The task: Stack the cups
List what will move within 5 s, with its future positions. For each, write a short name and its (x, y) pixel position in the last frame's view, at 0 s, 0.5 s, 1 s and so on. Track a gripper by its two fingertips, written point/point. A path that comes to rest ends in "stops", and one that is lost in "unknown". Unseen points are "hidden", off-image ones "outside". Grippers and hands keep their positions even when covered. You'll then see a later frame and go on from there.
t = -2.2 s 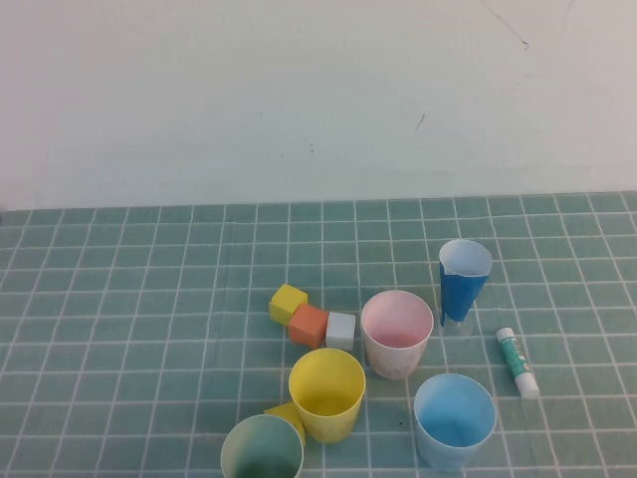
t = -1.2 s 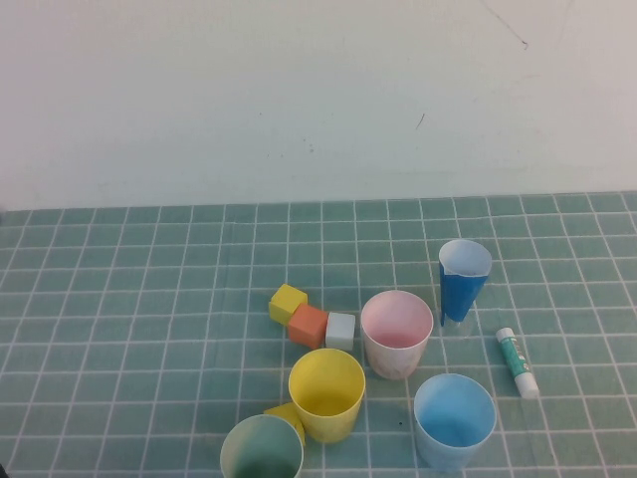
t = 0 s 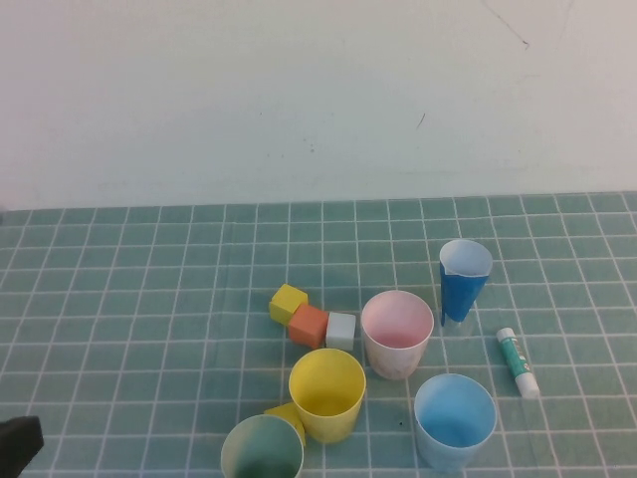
green cup: (263, 454) (263, 454) (263, 454) (264, 445) (278, 386) (308, 336) (320, 374) (327, 382) stops
robot's left gripper: (34, 433)/(34, 433) (126, 398)/(126, 398) (210, 429)/(241, 453) (234, 453)/(250, 463) (252, 363)/(253, 363) (286, 338)/(287, 339) (287, 338)/(305, 348) (263, 216)/(264, 217) (172, 336)/(172, 336) (142, 371)/(142, 371) (134, 366)/(134, 366)
robot's right gripper: outside outside outside outside outside outside outside outside outside (608, 295)/(608, 295) (462, 278)/(462, 277)

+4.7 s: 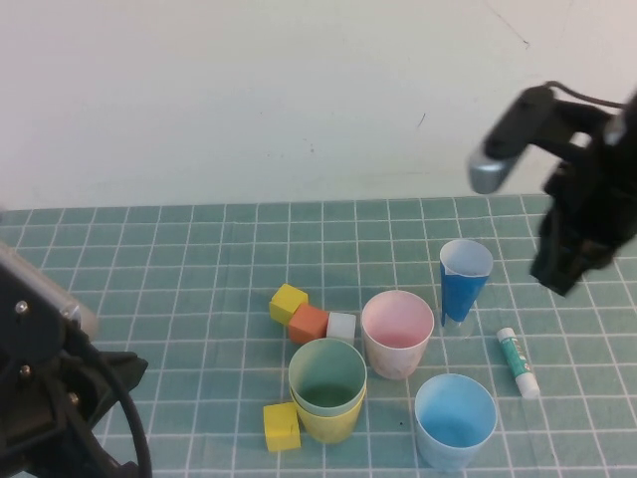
pink cup: (396, 334) (396, 334) (394, 333) (385, 328) (439, 327) (475, 345) (462, 380) (458, 405) (441, 334) (415, 289) (381, 318)
light blue cup: (454, 421) (454, 421) (454, 421) (454, 421) (454, 421) (454, 421) (454, 421) (455, 422) (436, 346) (408, 300) (377, 329)
robot's right gripper: (542, 275)/(542, 275) (439, 312)/(451, 296) (409, 324)/(435, 304) (405, 315)/(409, 311) (425, 232)/(426, 230) (497, 333)/(498, 332) (478, 355)/(481, 351) (465, 401)/(486, 379) (480, 357)/(482, 355) (379, 271)/(380, 269) (347, 324)/(354, 311)

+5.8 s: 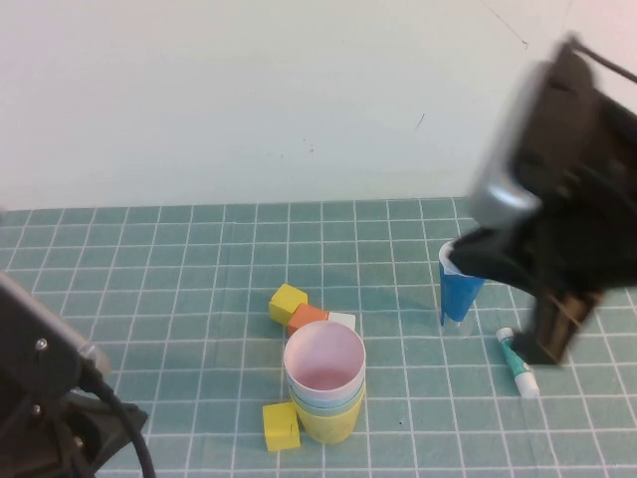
robot's left gripper: (133, 421)/(134, 421) (71, 422)/(71, 422) outside outside outside outside outside outside outside outside outside
robot's right gripper: (455, 257)/(455, 256) (553, 382)/(553, 382) (539, 322)/(539, 321) (514, 354)/(514, 354) (513, 346)/(513, 346) outside outside outside stops

